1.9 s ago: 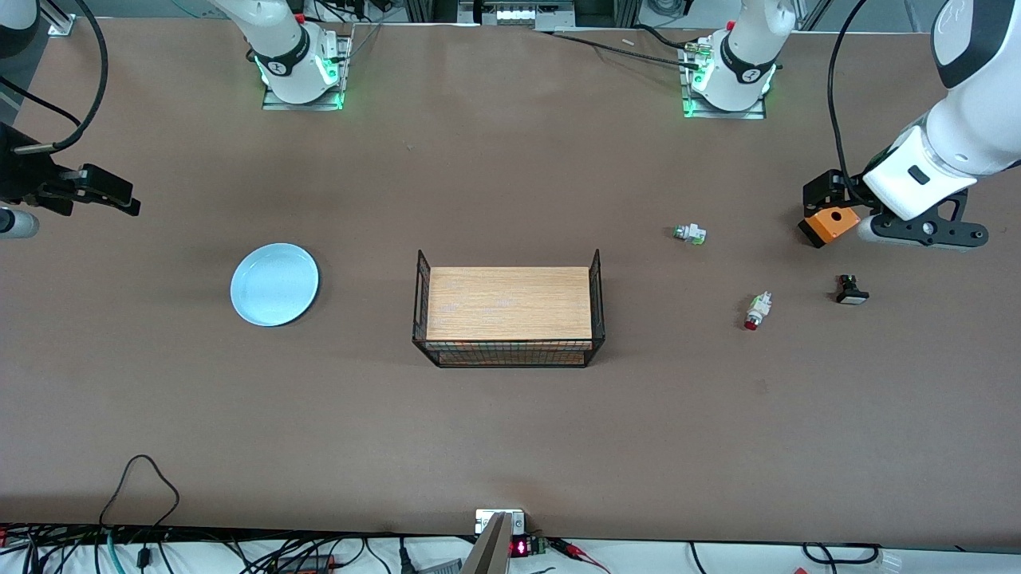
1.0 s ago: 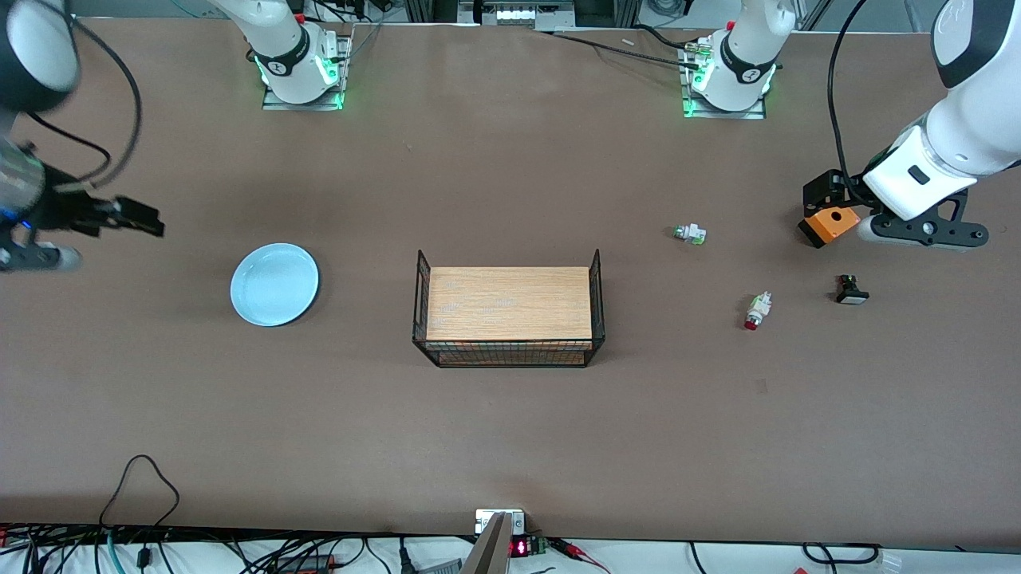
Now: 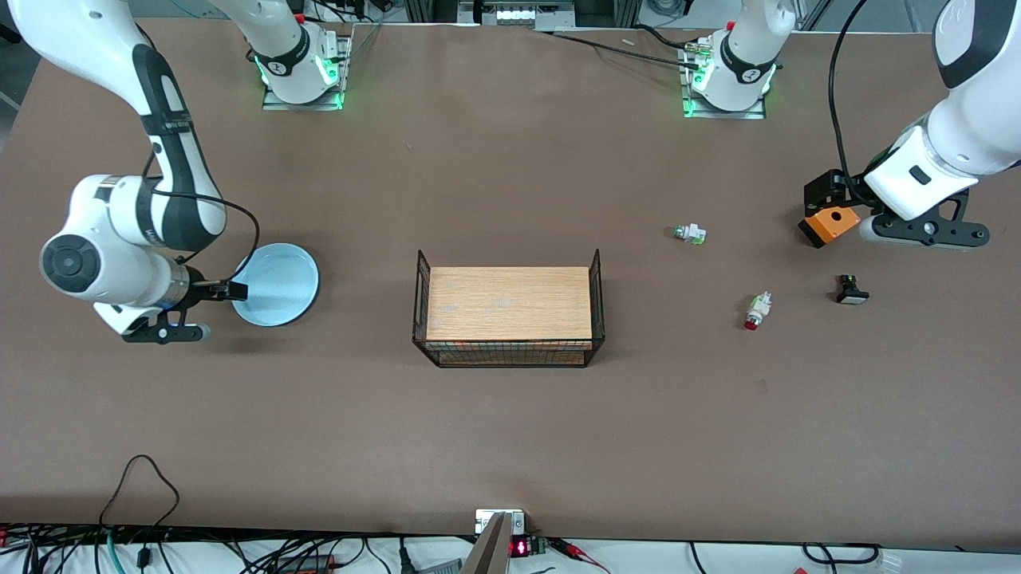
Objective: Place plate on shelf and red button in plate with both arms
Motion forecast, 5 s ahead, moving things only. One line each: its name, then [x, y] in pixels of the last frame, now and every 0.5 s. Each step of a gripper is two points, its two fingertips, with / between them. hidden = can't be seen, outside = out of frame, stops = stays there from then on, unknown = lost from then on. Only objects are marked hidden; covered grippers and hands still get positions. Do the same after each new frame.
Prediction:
light blue plate: [274, 284] [274, 284] [274, 284] [284, 274] [269, 267] [309, 253] [379, 252] [438, 257] [463, 269] [488, 282] [497, 293]
robot's left gripper: [808, 211]/[868, 218] [809, 208]/[869, 215] [802, 206]/[860, 213] [775, 271]/[824, 289] [748, 293]/[791, 310] [737, 307]/[772, 321] [753, 316]/[768, 322] [768, 311]/[784, 317] [794, 297]/[812, 304] [804, 287]/[823, 295] [794, 286]/[813, 295]
robot's right gripper: [195, 296]/[240, 296] [205, 285]/[246, 287] [226, 277]/[246, 277] [243, 268]/[245, 268] [221, 261]/[222, 261] [256, 229]/[258, 229] [334, 210]/[335, 211] [419, 208]/[420, 209] [455, 220]/[455, 221] [467, 239]/[468, 241] [471, 253]/[472, 254]

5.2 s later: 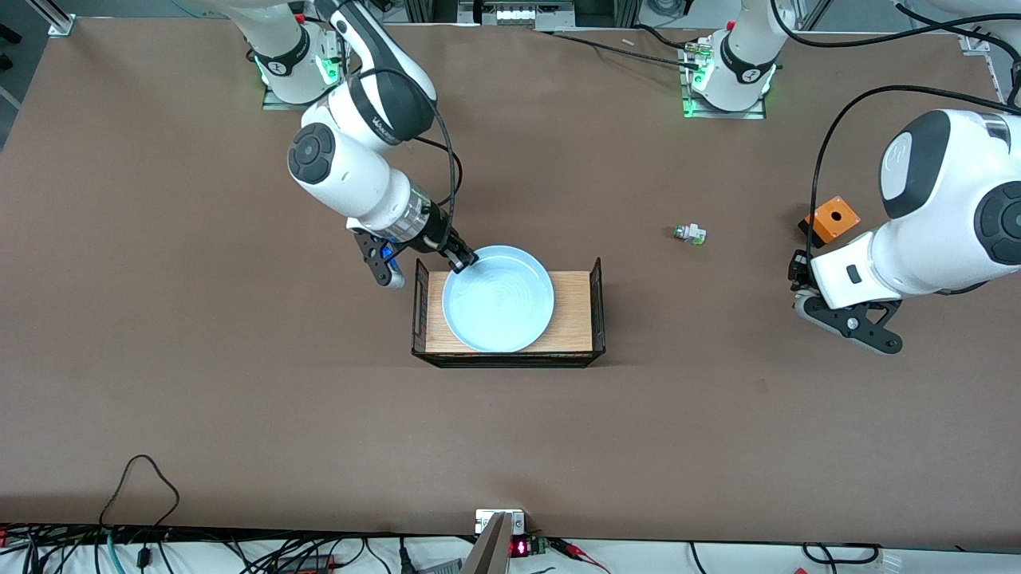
red button with white body: hidden hidden hidden hidden [716, 247] [606, 232] [543, 237] [517, 252] [492, 267] stops
robot's left gripper: [795, 286]/[813, 295] [795, 286]/[813, 295] [795, 285]/[813, 295] [794, 285]/[812, 294] [739, 255]/[759, 266] [590, 212]/[609, 223] [514, 276]/[530, 285] [492, 274]/[512, 286] [514, 268]/[561, 291] [683, 237]/[743, 249] [816, 229]/[882, 233]
robot's right gripper: [472, 259]/[473, 260] [480, 258]/[480, 259] [474, 250]/[475, 251] [462, 248]/[469, 258] [384, 225]/[422, 248] [224, 248]/[278, 260] [96, 245]/[156, 249] [72, 229]/[135, 231] [80, 217]/[141, 219] stops

